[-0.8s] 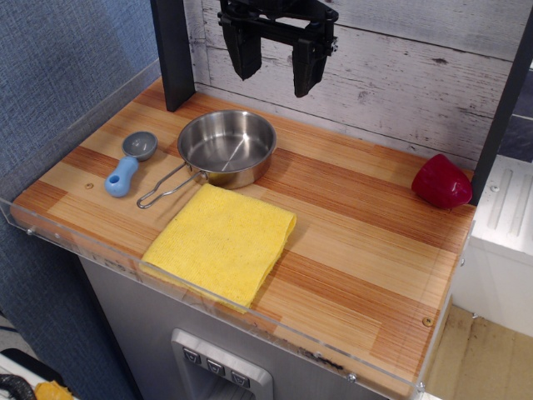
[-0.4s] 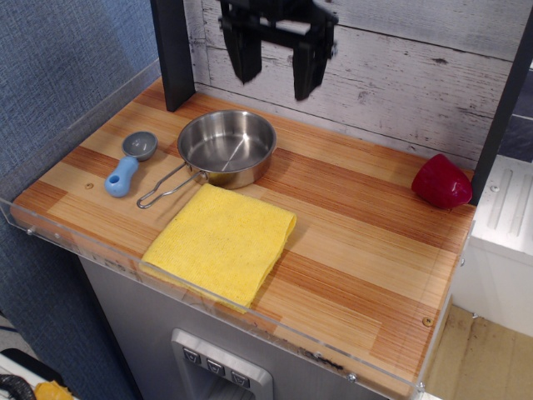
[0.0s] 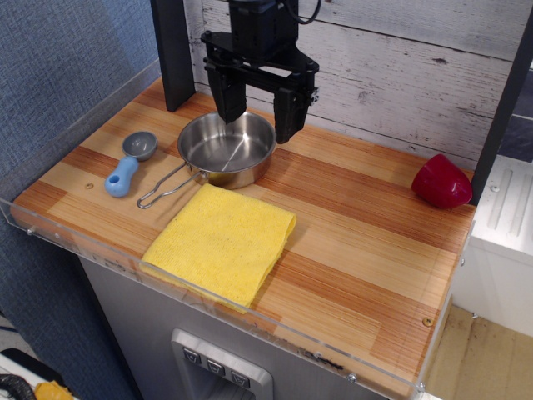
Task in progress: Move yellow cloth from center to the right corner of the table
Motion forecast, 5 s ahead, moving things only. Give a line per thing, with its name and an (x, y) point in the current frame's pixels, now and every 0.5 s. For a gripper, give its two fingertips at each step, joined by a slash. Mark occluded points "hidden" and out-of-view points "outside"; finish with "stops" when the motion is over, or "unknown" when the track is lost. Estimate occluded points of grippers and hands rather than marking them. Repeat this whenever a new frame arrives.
yellow cloth: (222, 244) (222, 244) (222, 244) (222, 244) (222, 244) (222, 243) (244, 249) (279, 263) (330, 292) (341, 298) (341, 298)
black robot gripper: (229, 123)/(281, 143) (196, 158)/(249, 186) (184, 182)/(238, 211) (179, 201)/(232, 232) (174, 225)/(223, 254) (173, 239)/(219, 266) (195, 240)/(241, 271) (235, 254)/(283, 292) (298, 307)/(352, 353) (291, 294)/(353, 334) (274, 269)/(339, 303)

